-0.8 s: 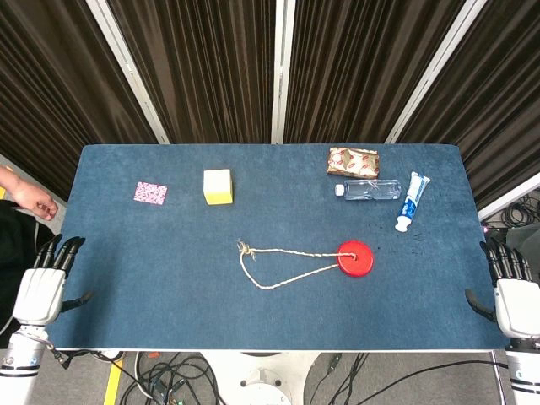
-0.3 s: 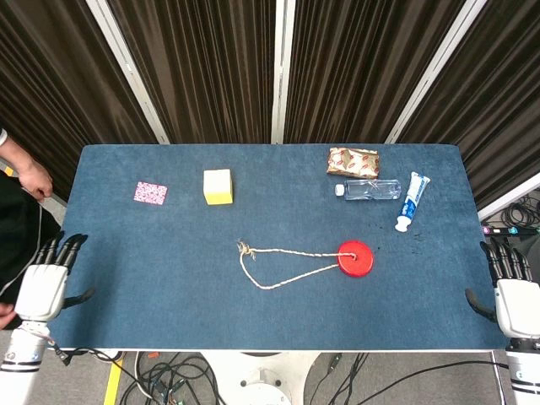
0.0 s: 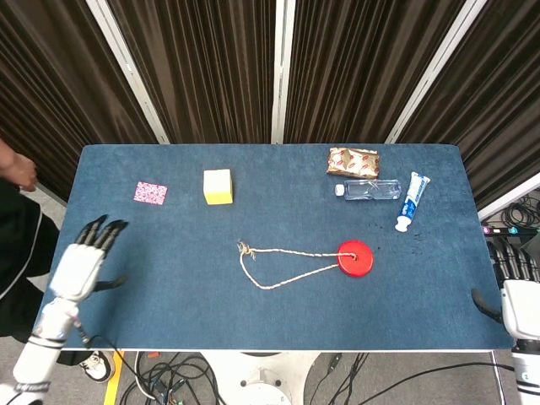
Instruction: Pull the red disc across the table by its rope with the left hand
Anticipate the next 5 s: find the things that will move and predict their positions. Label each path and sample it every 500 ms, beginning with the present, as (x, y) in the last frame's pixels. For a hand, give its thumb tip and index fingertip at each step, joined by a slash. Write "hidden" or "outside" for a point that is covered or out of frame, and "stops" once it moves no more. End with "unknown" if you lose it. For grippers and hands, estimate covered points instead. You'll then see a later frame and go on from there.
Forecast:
red disc: (355, 258) (355, 258) (355, 258) (355, 258) (355, 258) (355, 258) (350, 258) (286, 256) (162, 246) (129, 242) (125, 241)
beige rope loop: (287, 263) (287, 263) (287, 263) (287, 263) (287, 263) (288, 265) (284, 255) (223, 244) (102, 231) (100, 226) (133, 228)
left robot hand: (127, 278)/(127, 223) (222, 275)/(243, 221) (264, 273)/(285, 224) (257, 271)/(280, 230) (262, 260)/(276, 237) (262, 257)/(270, 245) (242, 253)/(245, 244) (175, 240)/(177, 231) (60, 222)/(63, 214) (86, 219)/(90, 211) (131, 229)/(138, 204)
right robot hand: (473, 289)/(489, 242) (482, 290)/(505, 241) (504, 293)/(529, 245) (511, 297)/(538, 249) outside outside (510, 295)/(538, 248) (504, 291)/(531, 244) (498, 289)/(523, 242) stops

